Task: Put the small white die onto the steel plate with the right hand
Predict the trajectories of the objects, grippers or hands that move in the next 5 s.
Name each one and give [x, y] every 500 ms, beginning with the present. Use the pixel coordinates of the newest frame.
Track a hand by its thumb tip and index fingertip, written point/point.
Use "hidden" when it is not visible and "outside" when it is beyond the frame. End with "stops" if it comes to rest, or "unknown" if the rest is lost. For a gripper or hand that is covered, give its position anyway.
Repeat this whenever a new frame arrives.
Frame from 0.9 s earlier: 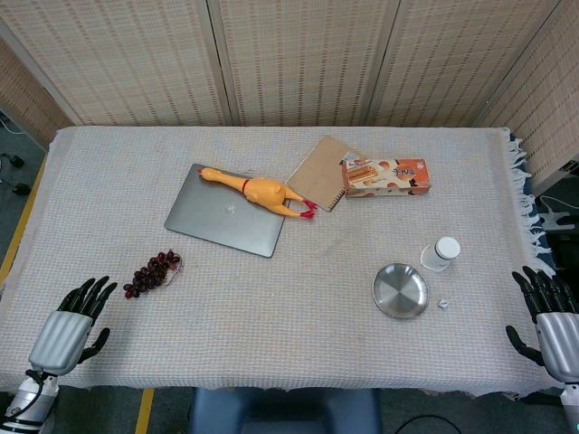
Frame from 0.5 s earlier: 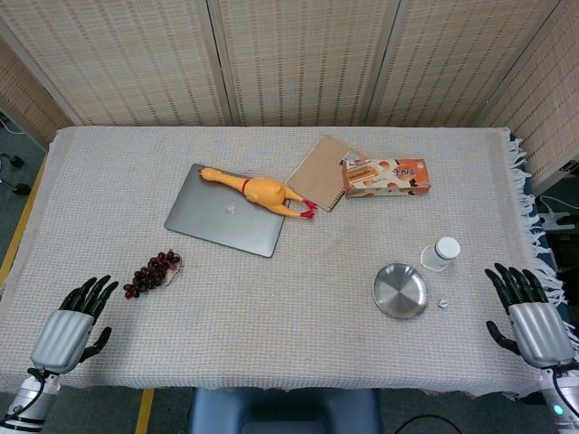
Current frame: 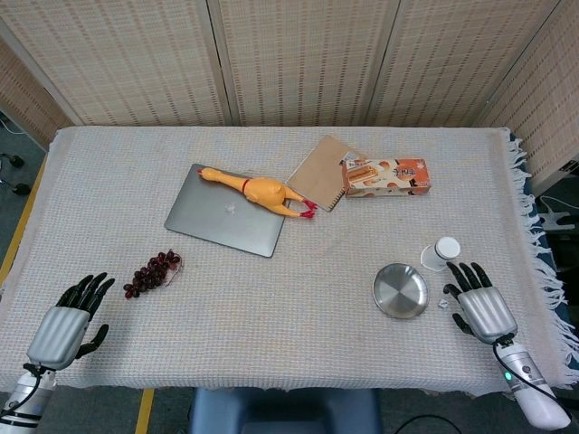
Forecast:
small white die: [443, 304] [443, 304] [443, 304] [444, 304] [442, 305] [432, 300] [408, 296] [391, 297] stops
right robot hand: [455, 316]/[445, 290] [446, 316]/[437, 294] [445, 315]/[437, 294] [444, 313]/[438, 296] [443, 311]/[439, 297] [432, 307]/[429, 293] [411, 302]/[406, 288] [422, 295]/[408, 251] [453, 259]/[444, 216] [447, 263]/[440, 236] [439, 263]/[433, 237]

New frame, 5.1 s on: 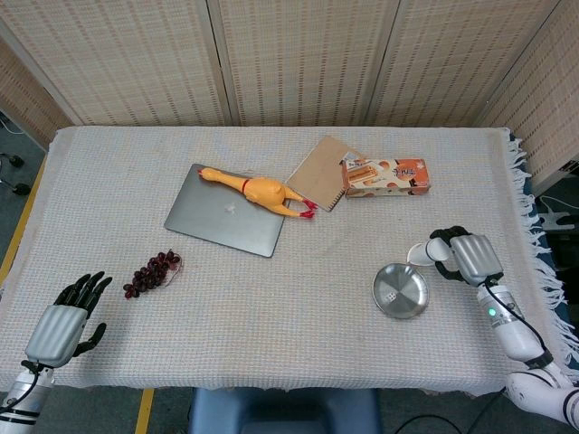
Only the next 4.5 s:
small white die: [391, 297] hidden hidden hidden hidden hidden hidden [403, 285] stops
white paper cup: [429, 252] [403, 288] [402, 292] [401, 278] [403, 294] [404, 276] [408, 290] [422, 268] [444, 251] [441, 250]
right robot hand: [437, 263]/[432, 237] [413, 299]/[401, 271] [413, 301]/[400, 273] [411, 287]/[401, 260] [413, 302]/[401, 275] [413, 287]/[401, 259] [419, 301]/[407, 272] [432, 280]/[422, 252] [456, 265]/[448, 231] [458, 269]/[448, 225]

